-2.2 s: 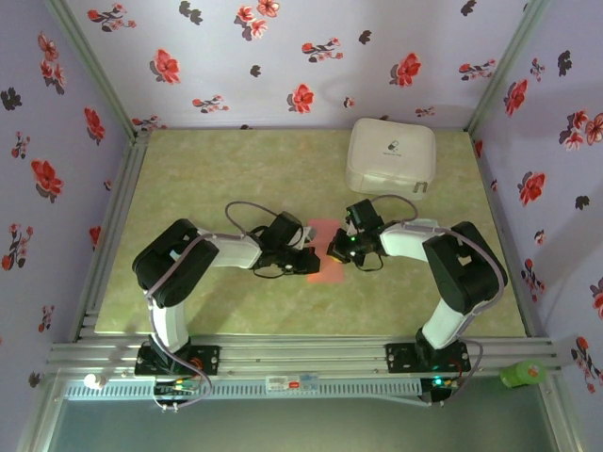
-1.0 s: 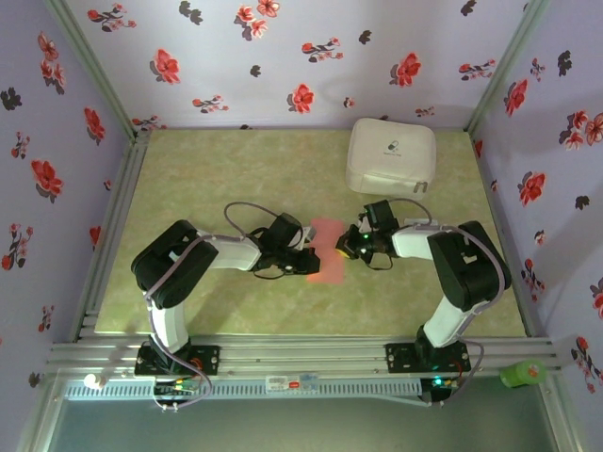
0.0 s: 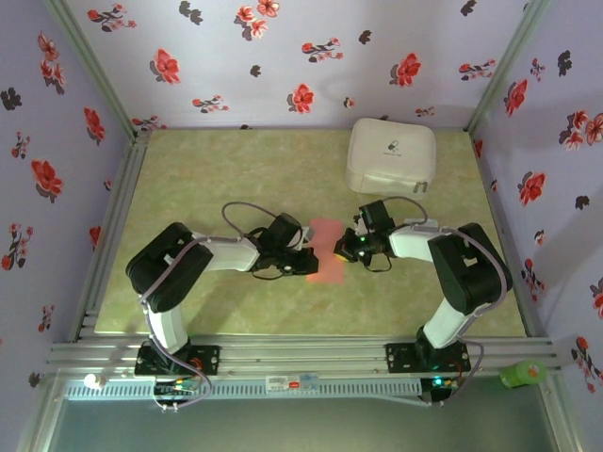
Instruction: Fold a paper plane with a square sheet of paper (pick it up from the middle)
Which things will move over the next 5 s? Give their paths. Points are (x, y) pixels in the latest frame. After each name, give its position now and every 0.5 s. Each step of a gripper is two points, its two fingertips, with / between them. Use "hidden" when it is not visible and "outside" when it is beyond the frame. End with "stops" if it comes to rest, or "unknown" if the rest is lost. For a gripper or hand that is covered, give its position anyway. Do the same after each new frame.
robot's left gripper: (318, 269)/(319, 269) (333, 261)/(333, 261) (325, 270)/(325, 270) (314, 279)/(315, 279) (311, 279)/(311, 279) (318, 272)/(318, 272) stops
robot's right gripper: (336, 253)/(336, 253) (336, 253)/(336, 253) (336, 253)/(336, 253) (336, 253)/(337, 253) (337, 253)/(337, 253) (337, 252)/(337, 253) (326, 249)/(327, 249) (322, 263)/(322, 263) (336, 251)/(336, 252) (346, 246)/(346, 246) (331, 251)/(331, 251)

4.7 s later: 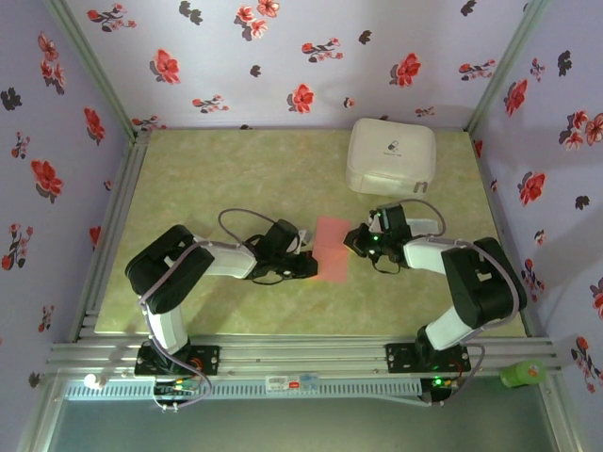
pink folded paper: (332, 249) (332, 249) (332, 249) (331, 250) (331, 250) (331, 250) (332, 249) (331, 249) (330, 249) (334, 244) (344, 238)
robot's left gripper: (318, 271)/(318, 271) (318, 271)/(319, 271) (319, 271)/(319, 271) (327, 250)/(328, 249) (322, 255)/(323, 255) (321, 259)/(322, 259) (323, 260)/(324, 260) (323, 260)/(324, 260) (323, 260)/(324, 260) (319, 252)/(323, 251) (283, 231)/(290, 229)
robot's right gripper: (344, 242)/(345, 243) (336, 253)/(336, 253) (350, 245)/(351, 246) (351, 247)/(357, 252) (339, 264)/(347, 270) (339, 265)/(347, 272) (334, 257)/(342, 264) (337, 244)/(344, 252) (337, 240)/(342, 246) (340, 241)/(340, 241) (357, 222)/(357, 222)

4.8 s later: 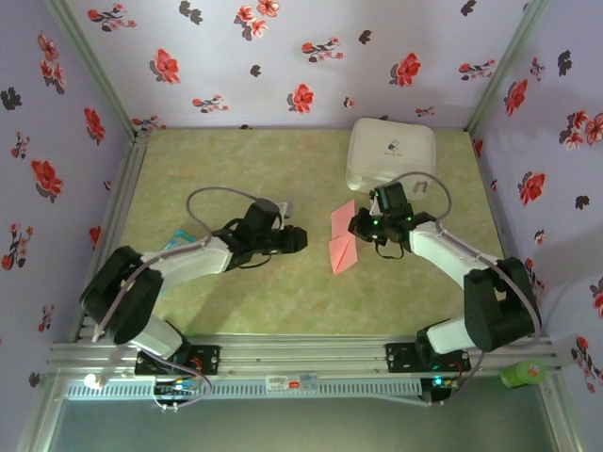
pink folded paper: (343, 237) (345, 239) (329, 243) (309, 248) stops
robot's left gripper: (300, 239)/(307, 238) (267, 230)/(274, 227) (229, 226)/(234, 224) (238, 236)/(250, 231) (272, 238)/(281, 233) (278, 243)/(287, 238) (282, 249)/(290, 244) (289, 253)/(296, 248) (289, 254)/(296, 250) (293, 251)/(295, 250) (294, 246)/(295, 245)
robot's right gripper: (351, 229)/(351, 229) (366, 218)/(366, 218) (315, 236)/(315, 235) (292, 242)/(304, 242) (330, 238)/(330, 238) (316, 243)/(317, 243) (319, 250)/(319, 250) (319, 250)/(319, 250) (319, 250)/(319, 250) (318, 249)/(319, 250) (313, 244)/(323, 244)

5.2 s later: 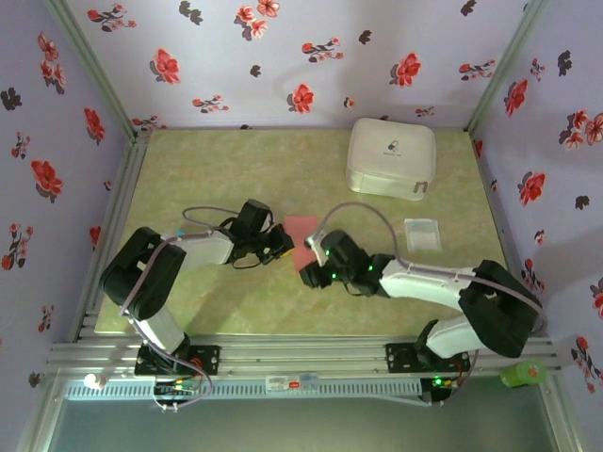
robot's left gripper: (294, 247)/(294, 247) (294, 247)/(294, 247) (294, 249)/(294, 249) (294, 248)/(295, 248) (294, 248)/(295, 248) (294, 249)/(294, 248) (289, 250)/(293, 247) (274, 225)/(282, 220) (294, 223)/(298, 221) (295, 235)/(299, 233) (295, 235)/(299, 233)
robot's right gripper: (303, 270)/(314, 263) (295, 281)/(304, 266) (297, 277)/(305, 264) (300, 275)/(305, 268) (299, 273)/(303, 266) (302, 270)/(302, 270) (301, 271)/(301, 270) (295, 270)/(295, 270) (294, 271)/(294, 271) (294, 267)/(294, 267) (300, 264)/(300, 264)

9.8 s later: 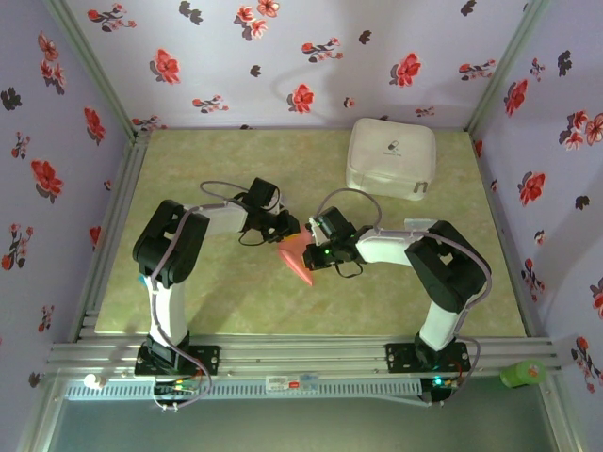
robot's left gripper: (296, 235)/(300, 232) (288, 225)/(293, 222) (288, 243)/(289, 243) (293, 251)/(293, 251) (294, 257)/(294, 256) stops
robot's right gripper: (307, 261)/(307, 261) (306, 260)/(306, 260) (306, 260)/(306, 260) (306, 260)/(306, 260) (306, 260)/(306, 260) (304, 260)/(307, 259) (305, 252)/(309, 252) (296, 272)/(296, 272) (300, 273)/(300, 273) (301, 275)/(302, 275) (303, 276)/(304, 276)

